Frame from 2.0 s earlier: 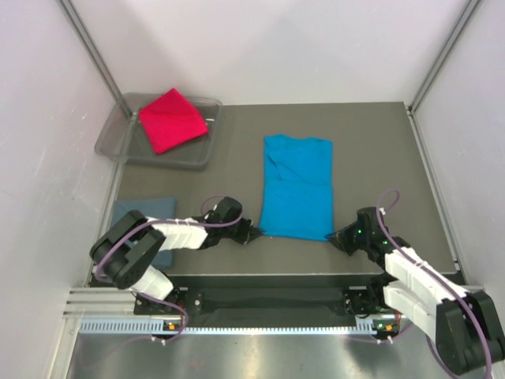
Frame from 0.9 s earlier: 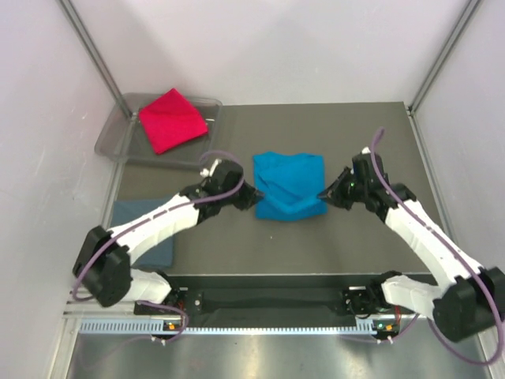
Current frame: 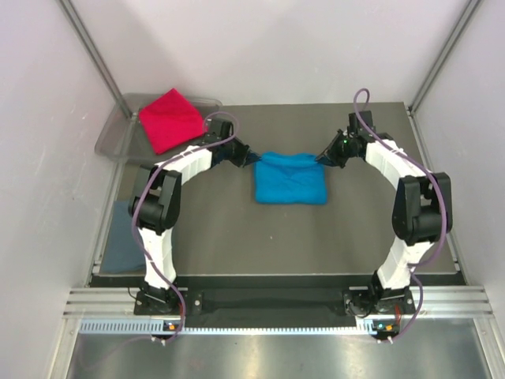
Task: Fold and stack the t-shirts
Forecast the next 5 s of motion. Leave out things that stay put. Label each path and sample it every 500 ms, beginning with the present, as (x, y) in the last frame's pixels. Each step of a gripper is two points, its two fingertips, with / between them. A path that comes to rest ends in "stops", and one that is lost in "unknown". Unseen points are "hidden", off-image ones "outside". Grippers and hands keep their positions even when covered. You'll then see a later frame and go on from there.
robot's left gripper: (260, 157)/(260, 157) (262, 154)/(262, 154) (262, 147)/(262, 147) (253, 142)/(255, 139) (280, 161)/(281, 159) (266, 188)/(267, 187) (267, 176)/(269, 176) (266, 183)/(267, 183) (266, 161)/(268, 160) (264, 152)/(265, 151) (250, 145)/(252, 143)
robot's right gripper: (317, 160)/(317, 161) (317, 160)/(317, 160) (317, 156)/(318, 158) (331, 131)/(339, 139) (301, 159)/(303, 161) (304, 150)/(304, 152) (304, 146)/(307, 149) (300, 193)/(302, 196) (307, 163)/(308, 166) (306, 147)/(307, 150) (328, 133)/(337, 143)

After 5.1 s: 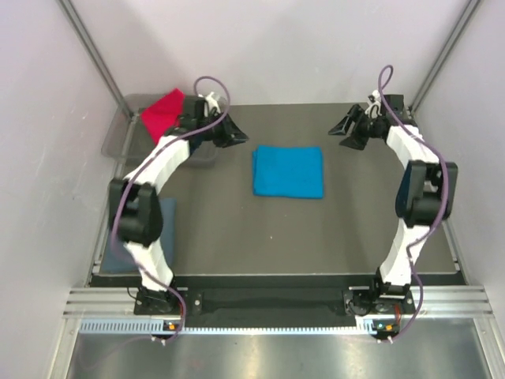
bright blue t-shirt: (288, 171) (288, 171) (288, 171) (288, 171) (287, 173) (288, 183) (290, 194) (286, 198) (281, 201) (259, 202) (214, 200)
robot's left gripper: (245, 141)/(248, 139) (226, 182)/(230, 180) (208, 185)/(218, 176) (197, 200)/(206, 184) (201, 202)/(211, 183) (214, 211)/(221, 190) (243, 220)/(254, 200) (251, 218)/(260, 199) (256, 204)/(256, 203) (235, 196)/(235, 196) (184, 187)/(184, 187)
robot's right gripper: (328, 134)/(338, 144) (281, 205)/(296, 191) (273, 211)/(275, 198) (265, 204)/(264, 193) (263, 197)/(263, 197) (278, 212)/(278, 212) (283, 216)/(283, 216) (282, 221)/(282, 221) (281, 220)/(281, 220) (283, 225)/(288, 213) (289, 226)/(294, 215)

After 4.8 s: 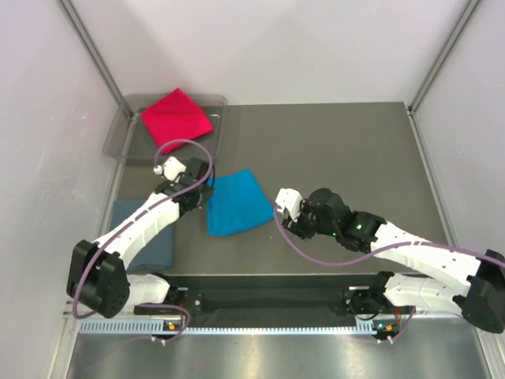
bright blue t-shirt: (237, 203) (187, 197) (157, 189) (147, 184) (142, 183) (141, 186) (142, 193) (144, 201) (146, 208) (148, 214) (148, 217)
robot's left gripper: (205, 194)/(205, 194) (157, 182)/(157, 182) (125, 173)/(125, 173) (122, 167)/(122, 167) (117, 164)/(117, 164) (116, 168)/(116, 168) (115, 178)/(115, 178) (115, 196)/(115, 196) (119, 216)/(119, 216) (119, 228)/(119, 228) (118, 232)/(118, 232)
robot's right gripper: (287, 226)/(293, 214) (291, 228)/(296, 217) (291, 229)/(297, 218) (288, 231)/(293, 220) (286, 232)/(291, 221) (283, 231)/(288, 221) (283, 233)/(287, 222) (282, 235)/(286, 224) (283, 236)/(287, 224) (285, 237)/(290, 226) (287, 240)/(292, 229)

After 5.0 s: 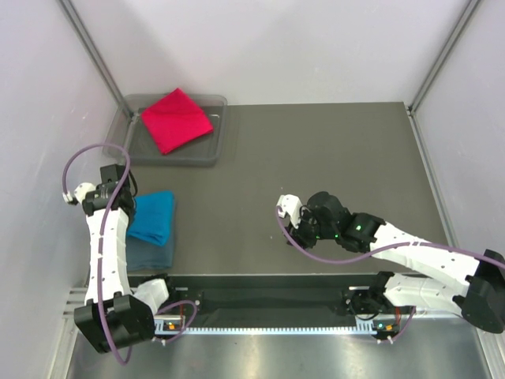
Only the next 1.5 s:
bright blue t-shirt: (148, 217) (146, 225) (144, 232) (139, 231)
robot's left gripper: (118, 233)/(118, 233) (110, 245)/(122, 228) (134, 229)/(150, 203) (215, 229)/(226, 214)
robot's right gripper: (287, 240)/(292, 229) (287, 240)/(292, 228) (285, 242)/(292, 230) (296, 241)/(312, 242)

